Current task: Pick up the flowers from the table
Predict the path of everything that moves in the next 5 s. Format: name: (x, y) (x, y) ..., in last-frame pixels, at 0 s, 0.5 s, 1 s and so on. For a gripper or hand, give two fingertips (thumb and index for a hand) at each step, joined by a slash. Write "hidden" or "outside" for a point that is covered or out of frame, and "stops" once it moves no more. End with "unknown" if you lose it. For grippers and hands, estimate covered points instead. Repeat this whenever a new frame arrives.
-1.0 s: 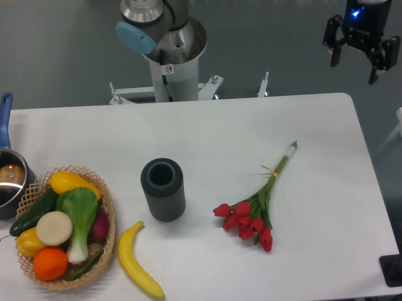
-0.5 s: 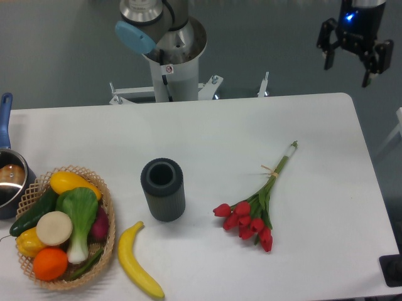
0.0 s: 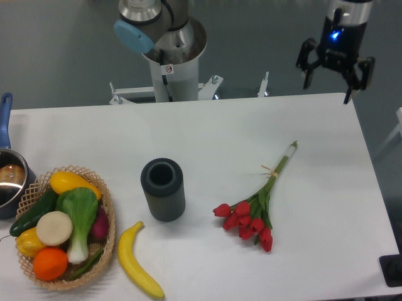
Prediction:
dark grey ribbed vase: (163, 189) (163, 189) (163, 189) (163, 189) (163, 189) (166, 201) (168, 223) stops
yellow banana: (134, 263) (134, 263) (135, 256) (137, 242) (139, 227) (134, 234) (137, 255) (136, 246) stops
human hand: outside outside (153, 277)/(163, 269) (144, 262)/(154, 251) (136, 247)/(144, 233) (124, 246)/(136, 235) (127, 271)/(139, 260) (154, 282)/(156, 262) outside outside outside
gripper: (343, 102)/(306, 88) (321, 135)/(283, 122) (305, 163)/(269, 148) (303, 189)/(270, 174) (292, 198)/(262, 182) (282, 202)/(253, 184) (271, 203)/(244, 185) (270, 204)/(244, 186) (268, 205)/(247, 191) (265, 203)/(252, 194) (266, 201)/(255, 193)

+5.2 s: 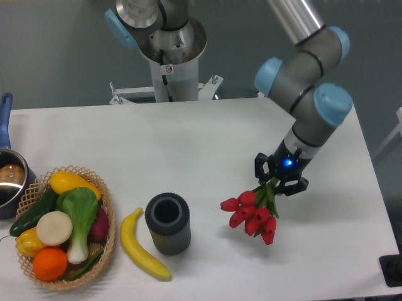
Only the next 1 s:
red tulip bouquet: (261, 200) (265, 193) (290, 174)
gripper: (273, 197)/(261, 189) (280, 192)/(265, 184) (299, 179)/(282, 171)

